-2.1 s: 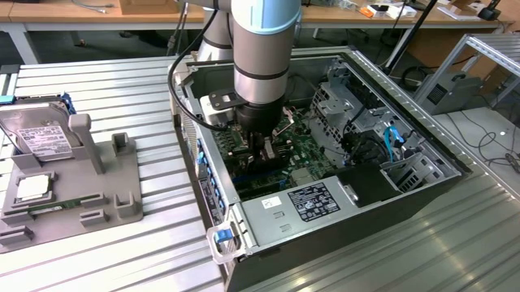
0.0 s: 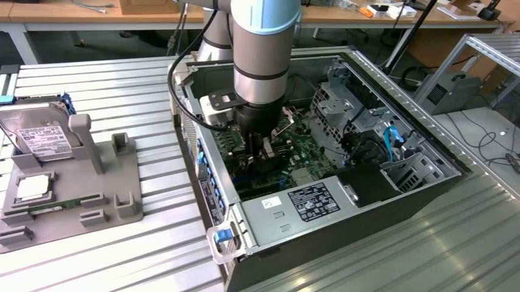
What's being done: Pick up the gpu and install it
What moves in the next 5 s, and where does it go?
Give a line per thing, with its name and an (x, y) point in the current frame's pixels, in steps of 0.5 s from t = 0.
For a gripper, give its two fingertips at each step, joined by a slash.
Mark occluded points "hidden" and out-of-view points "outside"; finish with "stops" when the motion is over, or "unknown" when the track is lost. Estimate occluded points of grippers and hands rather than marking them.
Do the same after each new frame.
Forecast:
gripper: (250, 153)/(259, 172) (252, 145)/(261, 164) (254, 136)/(262, 153) (257, 136)/(258, 138) (258, 134)/(258, 134) (258, 134)/(258, 134) (249, 136)/(249, 137) (246, 144)/(246, 144) (245, 148)/(245, 148) (244, 150)/(244, 150) (243, 152)/(243, 152)

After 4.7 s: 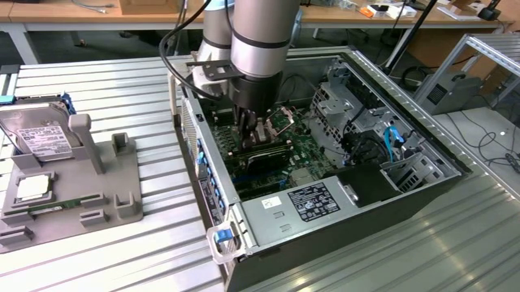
gripper: (244, 150)/(244, 151) (243, 152)/(243, 153) (243, 154)/(243, 154) (241, 155)/(241, 156) stops

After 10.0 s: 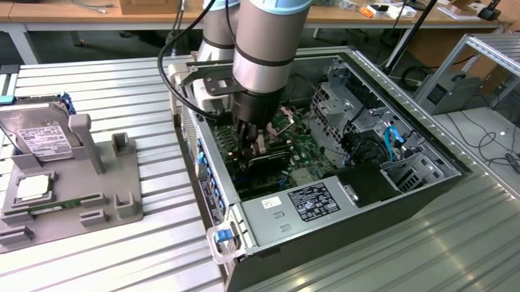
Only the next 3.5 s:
gripper: (243, 157)/(243, 157) (246, 152)/(246, 153) (256, 151)/(256, 151) (266, 151)/(266, 151) (266, 154)/(266, 155) (265, 155)/(265, 155) (269, 141)/(269, 141) (269, 140)/(269, 140)

